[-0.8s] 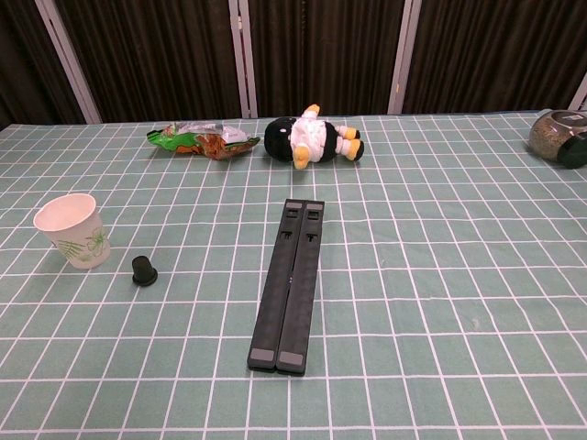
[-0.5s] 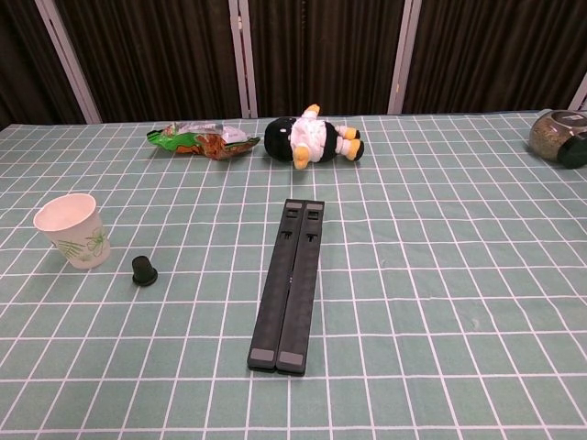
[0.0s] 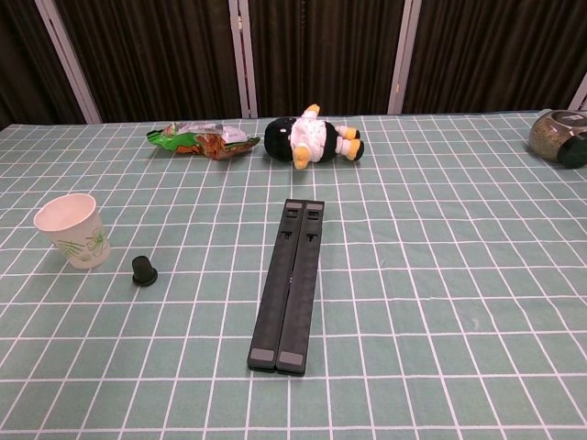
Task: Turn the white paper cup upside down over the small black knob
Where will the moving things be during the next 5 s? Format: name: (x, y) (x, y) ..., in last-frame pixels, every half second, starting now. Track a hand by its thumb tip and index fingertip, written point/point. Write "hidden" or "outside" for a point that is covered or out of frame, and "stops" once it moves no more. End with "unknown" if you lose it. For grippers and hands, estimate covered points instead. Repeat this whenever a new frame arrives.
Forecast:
white paper cup with floral print: (73, 231) (73, 231) (75, 228) (68, 209) (61, 200) (65, 204) (94, 230) (100, 231) (99, 232) (104, 230) (103, 218)
left robot hand: outside (32, 247)/(57, 161) (70, 244)/(82, 186) (73, 224)/(84, 177) (60, 220)/(83, 178) (51, 226)/(94, 181) (63, 238)/(116, 164) (62, 228)/(97, 151) (45, 223)/(83, 151) (83, 244)/(116, 182) (93, 231)/(116, 189)

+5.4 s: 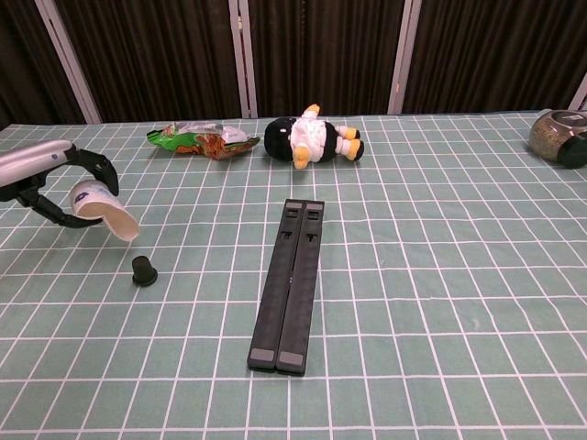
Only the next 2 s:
white paper cup with floral print: (103, 208) (112, 213) (123, 231) (141, 252) (146, 265)
left robot hand: (102, 220)/(116, 193) (88, 224)/(135, 199) (100, 234)/(153, 216) (117, 244)/(187, 219) (78, 225)/(158, 162)

